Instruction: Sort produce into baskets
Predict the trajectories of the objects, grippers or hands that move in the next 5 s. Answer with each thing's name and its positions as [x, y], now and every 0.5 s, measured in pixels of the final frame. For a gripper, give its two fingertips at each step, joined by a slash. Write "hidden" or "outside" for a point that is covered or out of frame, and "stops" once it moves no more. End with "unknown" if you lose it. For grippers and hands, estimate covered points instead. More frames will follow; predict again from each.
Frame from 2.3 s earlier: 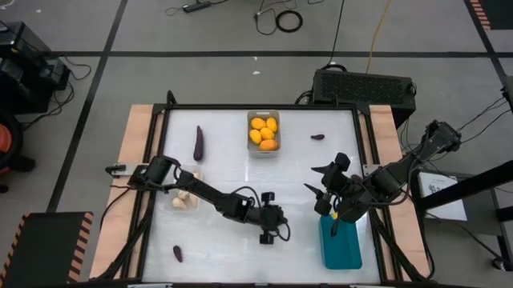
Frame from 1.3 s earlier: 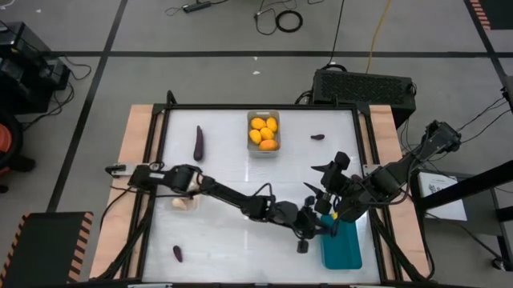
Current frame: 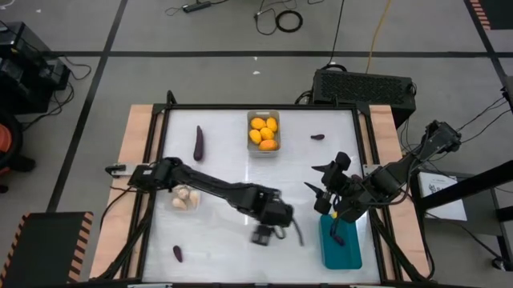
small dark purple eggplant: [178, 254] hidden hidden hidden hidden hidden [269, 244] [296, 240] [325, 237] [330, 231] [329, 228]
robot's left gripper: [277, 215]/[273, 228] [207, 236]/[201, 251] [179, 244]/[173, 257] [179, 245]/[171, 257] [182, 245]/[174, 255] [182, 250]/[180, 253] [241, 250]/[239, 253] [305, 236]/[304, 240] [333, 237]/[331, 241] [333, 230]/[331, 240] [306, 195]/[303, 207]
robot's right gripper: [305, 182]/[312, 168] [303, 185]/[310, 171] [301, 181]/[308, 168] [297, 173]/[304, 160] [297, 173]/[304, 160] [297, 173]/[304, 160] [297, 173]/[304, 160] [303, 180]/[311, 168] [314, 174]/[324, 165] [315, 175]/[325, 166] [326, 149]/[339, 145]

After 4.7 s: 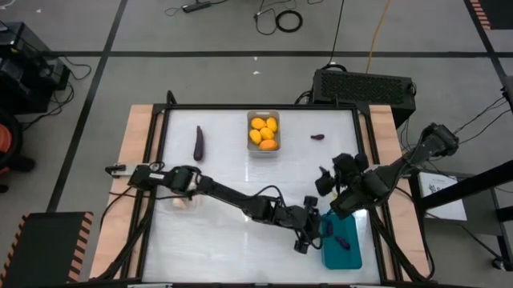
small dark purple eggplant: [317, 137] [317, 137] hidden [317, 137] [317, 137] hidden hidden [329, 220] [332, 222] [334, 224] [337, 226]
robot's left gripper: [329, 222]/[326, 235] [271, 169]/[268, 181] [233, 147]/[234, 160] [226, 139]/[230, 152] [226, 133]/[230, 146] [227, 133]/[231, 146] [227, 134]/[231, 147] [226, 135]/[230, 147] [226, 138]/[230, 150] [226, 137]/[230, 150] [224, 129]/[229, 141]
robot's right gripper: [320, 167]/[331, 160] [327, 141]/[340, 138] [321, 129]/[334, 128] [316, 136]/[328, 132] [315, 142]/[324, 136] [319, 141]/[322, 138] [322, 154]/[324, 153] [325, 199]/[327, 198] [337, 239]/[340, 238] [343, 234]/[350, 230] [340, 199]/[348, 189]

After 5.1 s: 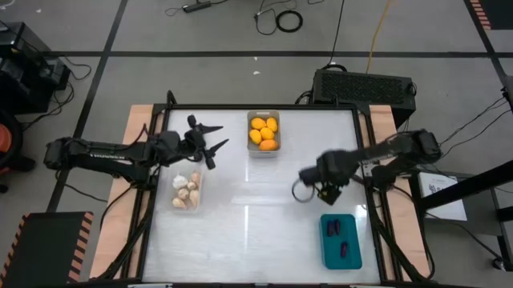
small reddish purple eggplant: [358, 179] [358, 179] [358, 179] [358, 179] [358, 179] [358, 179] [348, 184] [338, 189] [330, 210] [334, 228] [336, 233]
robot's right gripper: [340, 191]/[347, 180] [358, 178]/[363, 168] [354, 178]/[358, 169] [358, 182]/[362, 173] [356, 182]/[359, 175] [356, 179]/[357, 177] [341, 170]/[343, 168] [332, 178]/[333, 176] [326, 207]/[329, 205] [336, 223]/[340, 220] [337, 216]/[344, 209]

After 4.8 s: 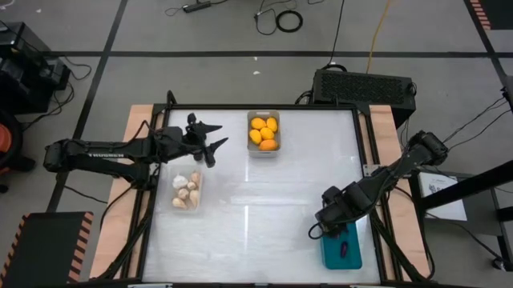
long purple eggplant: [199, 144] [199, 144] [199, 144] [199, 144] [199, 144] [197, 144] [204, 138] [223, 155] [241, 172] [259, 189] [280, 213]
robot's left gripper: [223, 127]/[228, 138] [215, 125]/[222, 134] [196, 130]/[205, 136] [198, 137]/[207, 141] [195, 141]/[205, 144] [197, 142]/[205, 145] [209, 134]/[215, 136] [241, 140]/[244, 144] [260, 167]/[259, 173] [262, 188]/[260, 195] [275, 213]/[271, 221]
robot's right gripper: [340, 222]/[347, 217] [315, 202]/[320, 194] [295, 184]/[299, 175] [289, 176]/[292, 167] [289, 179]/[291, 170] [285, 179]/[287, 170] [283, 175]/[285, 166] [282, 175]/[286, 167] [285, 184]/[288, 176] [290, 194]/[294, 185] [301, 221]/[306, 214]

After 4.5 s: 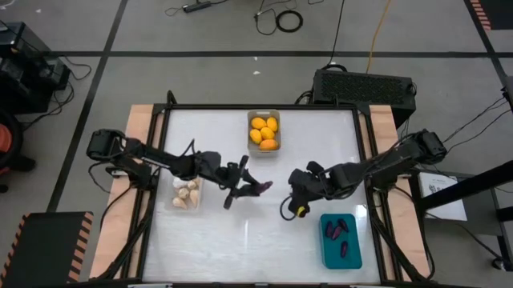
long purple eggplant: [259, 189] [280, 213] [301, 238] [319, 256] [325, 247] [331, 239] [335, 234] [332, 239] stops
robot's left gripper: [262, 188]/[260, 195] [275, 213]/[271, 221] [299, 248]/[294, 255] [325, 258]/[320, 265] [344, 231]/[340, 239] [342, 234]/[338, 241] [343, 229]/[336, 239] [339, 223]/[331, 236] [308, 183]/[301, 196] [267, 150]/[263, 163] [228, 123]/[229, 138]
robot's right gripper: [290, 194]/[294, 185] [301, 221]/[306, 214] [320, 216]/[325, 208] [330, 191]/[337, 183] [331, 171]/[338, 164] [331, 159]/[339, 153] [331, 156]/[339, 149] [331, 154]/[339, 148] [331, 149]/[339, 143] [337, 142]/[345, 136] [340, 141]/[341, 140]

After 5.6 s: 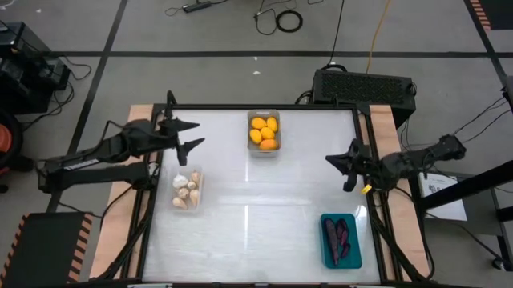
robot's left gripper: [200, 124]/[205, 138] [201, 133]/[205, 145] [204, 136]/[208, 148] [204, 136]/[208, 148] [204, 138]/[208, 149] [194, 136]/[201, 145] stops
robot's right gripper: [326, 157]/[326, 157] [320, 159]/[320, 159] [317, 161]/[317, 161] [318, 159]/[318, 159] [318, 157]/[318, 157] [317, 161]/[317, 161] stops

